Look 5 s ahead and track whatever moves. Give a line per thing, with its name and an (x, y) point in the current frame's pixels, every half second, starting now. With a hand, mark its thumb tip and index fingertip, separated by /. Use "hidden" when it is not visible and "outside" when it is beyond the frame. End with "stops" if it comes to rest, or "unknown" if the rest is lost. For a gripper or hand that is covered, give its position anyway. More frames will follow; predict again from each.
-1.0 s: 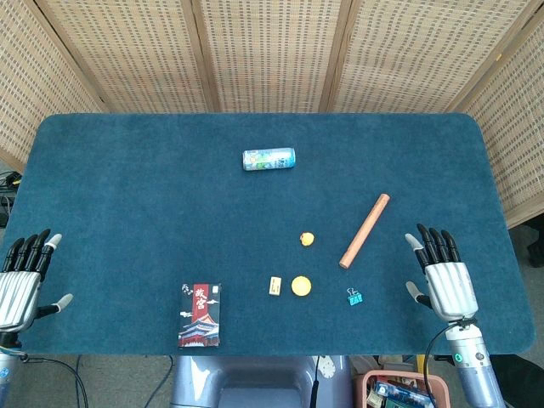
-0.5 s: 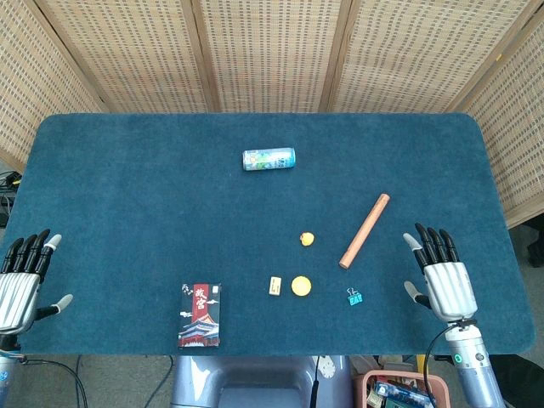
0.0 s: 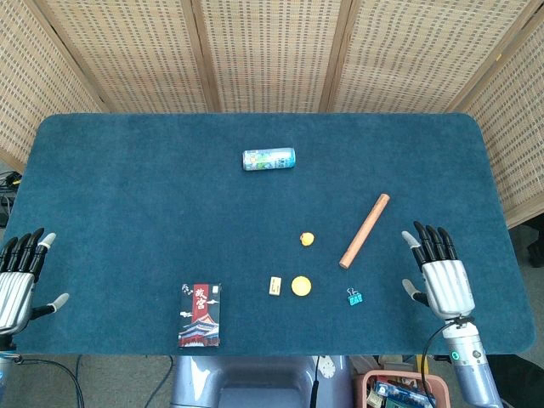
small yellow toy chick: (307, 239) (307, 239) (307, 239) hidden (307, 239) (307, 239) (306, 242) (301, 247) (299, 272) (297, 285) (299, 285)
left robot hand: (67, 295)/(54, 234) (65, 294)/(51, 233) (62, 291)/(47, 231) stops
right robot hand: (404, 280)/(403, 232) (359, 257)/(349, 216) (319, 247)/(308, 216) (303, 247)/(291, 218) (309, 247)/(299, 221) (310, 247)/(302, 225) (309, 248)/(301, 228) (305, 253)/(295, 232) (303, 278)/(292, 257) (301, 292)/(289, 272) (303, 292)/(291, 271)

